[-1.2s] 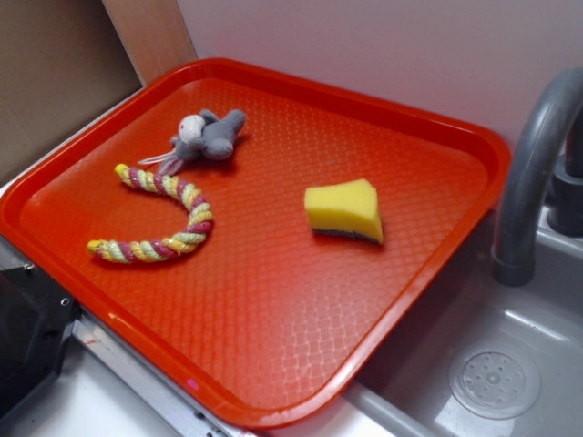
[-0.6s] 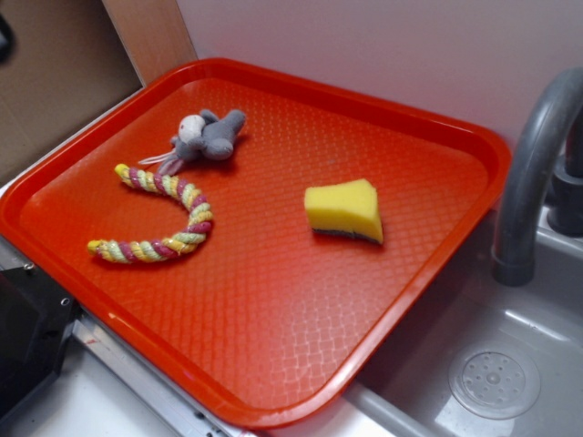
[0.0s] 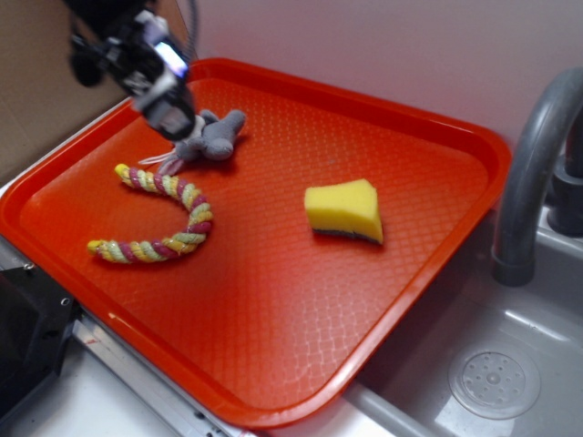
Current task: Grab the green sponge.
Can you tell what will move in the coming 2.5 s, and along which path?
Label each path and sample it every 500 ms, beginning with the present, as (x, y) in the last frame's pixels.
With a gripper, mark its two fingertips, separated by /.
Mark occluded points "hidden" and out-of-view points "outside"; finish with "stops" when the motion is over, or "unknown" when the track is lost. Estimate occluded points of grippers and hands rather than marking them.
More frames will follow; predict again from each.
yellow sponge with dark scouring pad: (344, 210) (344, 210) (345, 210) (346, 209) (319, 174) (219, 76)
robot's right gripper: (189, 73)/(198, 112) (299, 129)/(306, 172) (338, 188)/(335, 236) (345, 197)/(346, 239) (330, 183)/(334, 218) (207, 74)/(230, 100)

